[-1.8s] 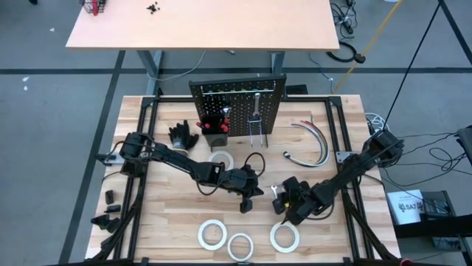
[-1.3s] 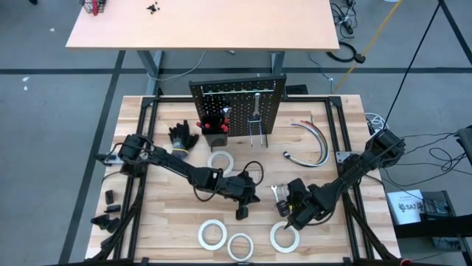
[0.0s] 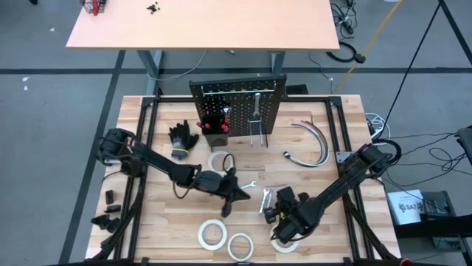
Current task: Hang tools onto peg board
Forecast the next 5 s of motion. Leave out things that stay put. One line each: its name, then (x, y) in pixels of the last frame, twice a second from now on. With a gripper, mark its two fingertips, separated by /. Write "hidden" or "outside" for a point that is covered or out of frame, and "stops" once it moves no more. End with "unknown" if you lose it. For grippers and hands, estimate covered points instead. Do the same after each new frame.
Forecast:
robot's left gripper: (250, 197)/(250, 197) (272, 197)/(272, 197) (273, 193)/(273, 193) (274, 191)/(274, 191) (273, 190)/(273, 190) (273, 189)/(273, 189) (272, 190)/(272, 190) (271, 190)/(271, 190) stops
robot's right gripper: (277, 202)/(277, 202) (290, 202)/(290, 202) (284, 206)/(284, 206) (281, 203)/(281, 203) (280, 204)/(280, 204) (279, 204)/(279, 204) (279, 204)/(279, 204) (277, 208)/(277, 208) (278, 207)/(279, 207) (276, 209)/(282, 207) (271, 208)/(277, 207)

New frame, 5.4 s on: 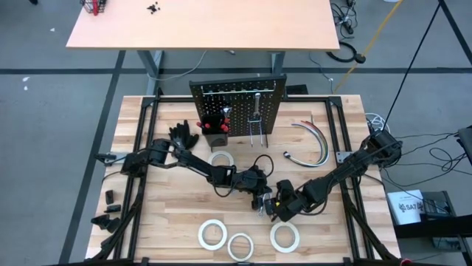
large silver combination wrench: (269, 203) (269, 203) hidden hidden hidden (278, 205) (283, 196) (277, 178) (259, 176) (252, 176) (251, 177)
robot's left gripper: (269, 192)/(269, 192) (268, 192)/(268, 192) (268, 192)/(268, 192) (268, 192)/(268, 192) (266, 194)/(266, 196) (268, 195)/(267, 198) (253, 182)/(253, 184) (248, 178)/(247, 179) (251, 177)/(250, 181) (251, 182)/(249, 188) (248, 176)/(245, 182)
robot's right gripper: (270, 207)/(276, 206) (269, 204)/(275, 203) (264, 211)/(270, 211) (271, 208)/(272, 208) (274, 209)/(274, 209) (285, 209)/(285, 209) (285, 202)/(285, 202) (277, 182)/(277, 182) (256, 181)/(256, 181) stops

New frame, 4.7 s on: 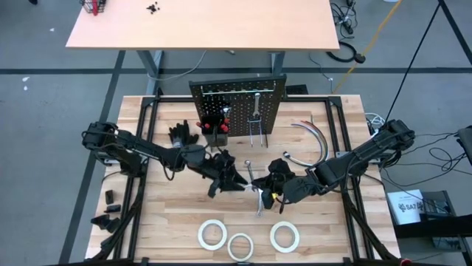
large silver combination wrench: (251, 177) (250, 175) (246, 170) (244, 173) (240, 175) (237, 177) (235, 181) (233, 185) (229, 184) (230, 181) (232, 174)
robot's left gripper: (247, 185)/(245, 190) (249, 170)/(247, 176) (250, 166)/(248, 172) (249, 167)/(248, 169) (248, 171)/(248, 172) (243, 173)/(243, 173) (240, 176)/(240, 176) (239, 179)/(239, 179) (233, 181)/(233, 181) (236, 178)/(236, 178) (236, 170)/(236, 170)
robot's right gripper: (252, 182)/(252, 182) (251, 181)/(251, 181) (246, 176)/(246, 176) (245, 178)/(245, 178) (244, 186)/(245, 181) (245, 191)/(244, 177) (247, 206)/(245, 197) (239, 200)/(239, 192) (257, 192)/(262, 178) (250, 203)/(253, 192) (239, 192)/(243, 181)

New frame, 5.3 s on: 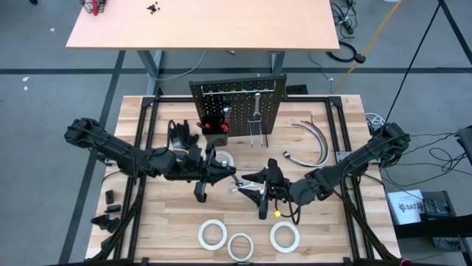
large silver combination wrench: (232, 174) (233, 173) (233, 172) (239, 156) (251, 126) (251, 117) (247, 116) (246, 114) (247, 113) (249, 112) (247, 107)
robot's left gripper: (236, 170)/(236, 170) (237, 168)/(237, 168) (237, 168)/(237, 168) (223, 160)/(223, 167) (216, 160)/(216, 167) (218, 159)/(218, 166) stops
robot's right gripper: (238, 189)/(242, 178) (236, 185)/(238, 176) (236, 179)/(236, 178) (238, 164)/(238, 164) (251, 135)/(251, 135) (246, 129)/(246, 129) (244, 126)/(244, 125) (244, 126)/(244, 126) (245, 124)/(245, 124) stops

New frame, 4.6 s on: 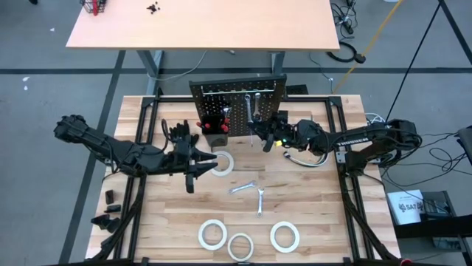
robot's left gripper: (217, 157)/(218, 163) (217, 156)/(218, 163) (217, 158)/(218, 165) (221, 173)/(221, 180) (227, 190)/(227, 197) (238, 193)/(238, 200) (238, 193)/(237, 199) (238, 193)/(238, 200) (236, 198)/(237, 204) (234, 200)/(234, 206) (232, 202)/(233, 208)
robot's right gripper: (247, 122)/(247, 122) (246, 125)/(248, 122) (244, 137)/(245, 133) (248, 180)/(246, 175) (261, 196)/(262, 192) (259, 205)/(259, 204) (259, 211)/(259, 210) (261, 206)/(261, 205) (262, 204)/(256, 201) (267, 200)/(261, 199) (262, 197)/(256, 197)

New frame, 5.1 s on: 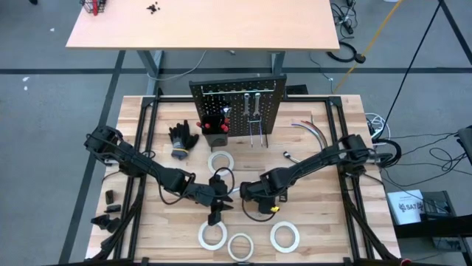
robot's left gripper: (232, 202)/(233, 208) (231, 203)/(231, 209) (232, 202)/(232, 209) (232, 200)/(232, 207) (252, 199)/(251, 205) (263, 209)/(263, 209) (258, 213)/(258, 213) stops
robot's right gripper: (261, 198)/(256, 197) (271, 201)/(270, 201) (266, 200)/(266, 200) (266, 207)/(264, 205) (279, 203)/(277, 200) (269, 201)/(268, 200) (265, 206)/(261, 199) (266, 208)/(262, 202) stops

